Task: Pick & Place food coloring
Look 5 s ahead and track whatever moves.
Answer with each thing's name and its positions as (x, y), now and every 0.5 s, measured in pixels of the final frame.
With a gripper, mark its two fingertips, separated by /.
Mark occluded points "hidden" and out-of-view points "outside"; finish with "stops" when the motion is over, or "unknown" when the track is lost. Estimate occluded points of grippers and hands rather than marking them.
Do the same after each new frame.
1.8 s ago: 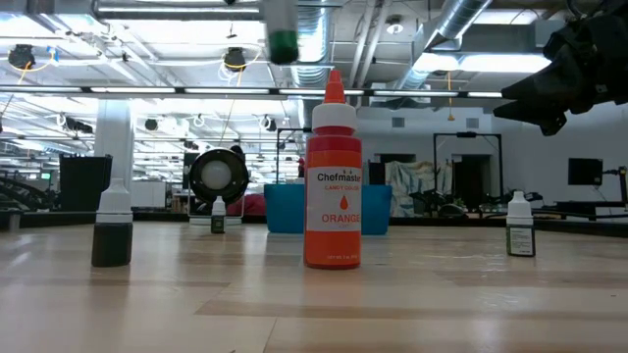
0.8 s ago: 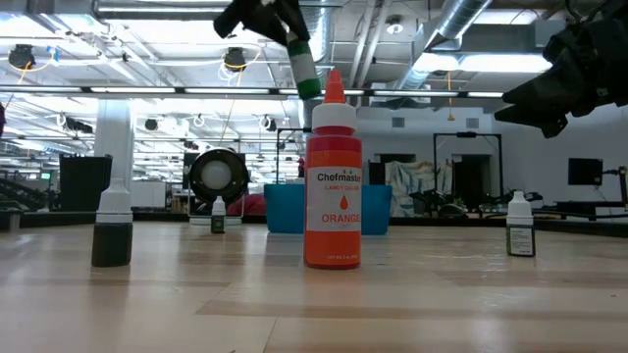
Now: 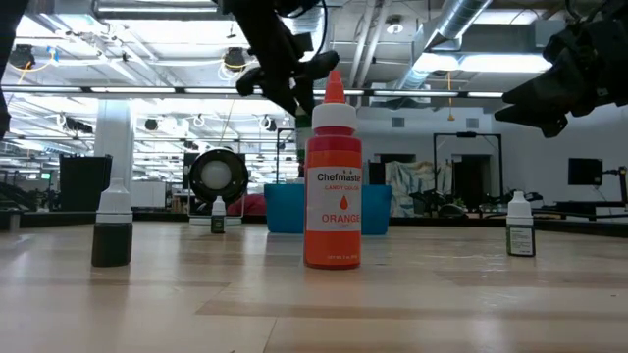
large green food coloring bottle: (304, 133) (310, 152) hidden hidden hidden hidden hidden hidden hidden hidden hidden
robot's left gripper: (304, 116)/(314, 115) (308, 128)/(317, 127) (318, 119)/(327, 117) (325, 122)/(333, 120) (335, 142)/(343, 141) (329, 151)/(337, 152) (331, 172)/(340, 173) (335, 183)/(343, 184) (330, 183)/(340, 184) (326, 183)/(342, 185) (324, 183)/(344, 186)
robot's right gripper: (501, 104)/(494, 118) (502, 108)/(495, 122) (502, 108)/(495, 122) (502, 108)/(495, 122) (503, 110)/(496, 124) (504, 114)/(497, 127) stops

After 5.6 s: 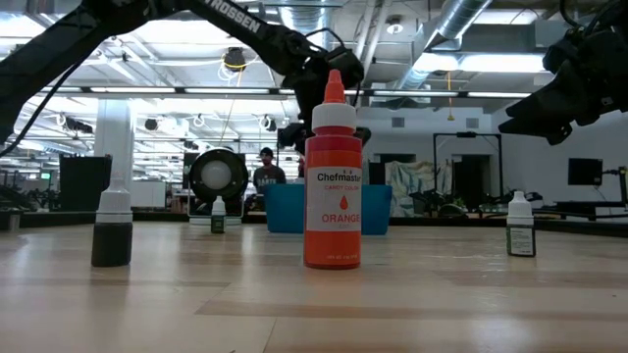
robot's left gripper: (324, 168)/(344, 171) (300, 134)/(317, 143) (277, 98)/(292, 113) (279, 70)/(298, 81) (281, 65)/(301, 75) (225, 91)/(246, 104) (164, 110)/(184, 114) (135, 119)/(150, 112) (148, 109)/(162, 96) (181, 131)/(203, 115) (199, 169)/(227, 156)

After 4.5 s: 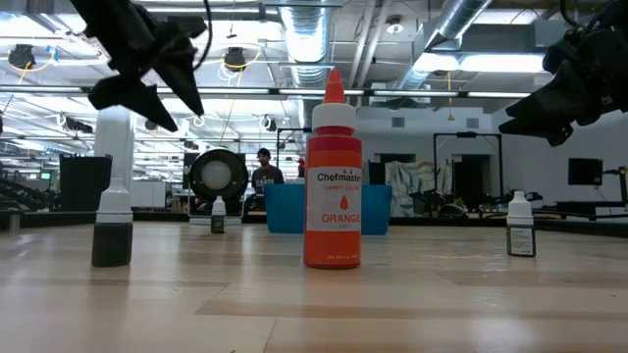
small green-label dropper bottle: (218, 216) (218, 216) (218, 216) (218, 216) (218, 216) (217, 216) (218, 208) (234, 160) (277, 91) hidden hidden
robot's left gripper: (181, 131)/(203, 115) (199, 169)/(227, 156) (204, 206)/(233, 199) (208, 226)/(238, 222) (213, 223)/(236, 220) (219, 222)/(230, 221) (219, 220)/(226, 219) (238, 167)/(244, 166) (283, 96)/(289, 94) (287, 90)/(292, 88) (316, 116)/(322, 114)

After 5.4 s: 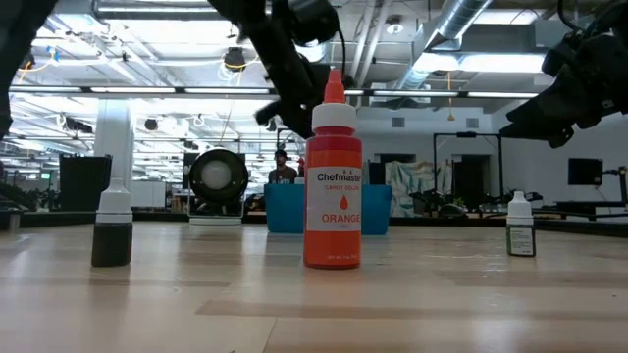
blue plastic bin: (328, 209) (328, 209) (328, 209) (328, 209) (328, 209) (320, 209) (313, 209) stops
robot's left gripper: (321, 148)/(326, 146) (320, 176)/(325, 176) (315, 180)/(321, 180) (303, 198)/(309, 198) (298, 203)/(304, 204) (299, 216)/(305, 217) (300, 217)/(309, 218) (300, 217)/(314, 218) (302, 195)/(315, 197) (283, 163)/(295, 168) (257, 148)/(265, 155)

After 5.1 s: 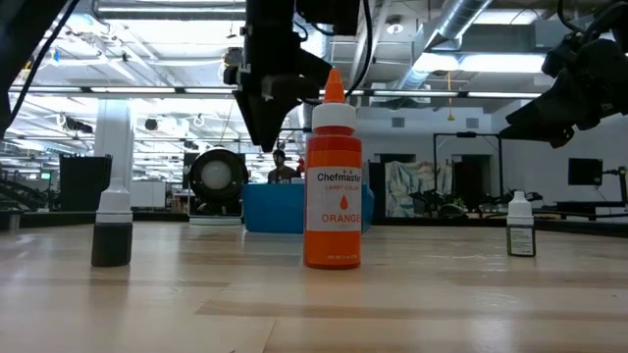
robot's left gripper: (257, 146)/(265, 153) (251, 141)/(259, 146) (231, 123)/(238, 122) (257, 83)/(275, 59) (311, 54)/(346, 16) (322, 54)/(358, 19) (327, 70)/(361, 43) (318, 78)/(350, 55) (317, 81)/(349, 60) (325, 77)/(357, 55) (317, 83)/(369, 46)

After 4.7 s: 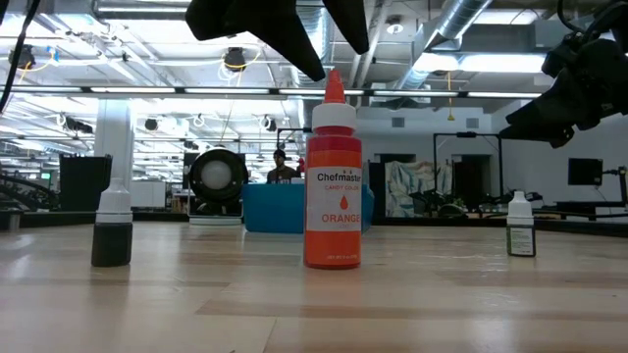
large orange food coloring bottle: (334, 180) (334, 180) (334, 180) (334, 180) (326, 180) (325, 180) (321, 122) (314, 26) (311, 19) (315, 41) (315, 62)
robot's left gripper: (325, 77)/(362, 53) (309, 88)/(368, 45) (304, 97)/(360, 60) (308, 140)/(367, 114) (310, 158)/(364, 141) (318, 190)/(349, 185) (324, 145)/(352, 139) (316, 22)/(335, 13) (306, 29)/(322, 23) (316, 49)/(330, 47) (314, 74)/(325, 73)

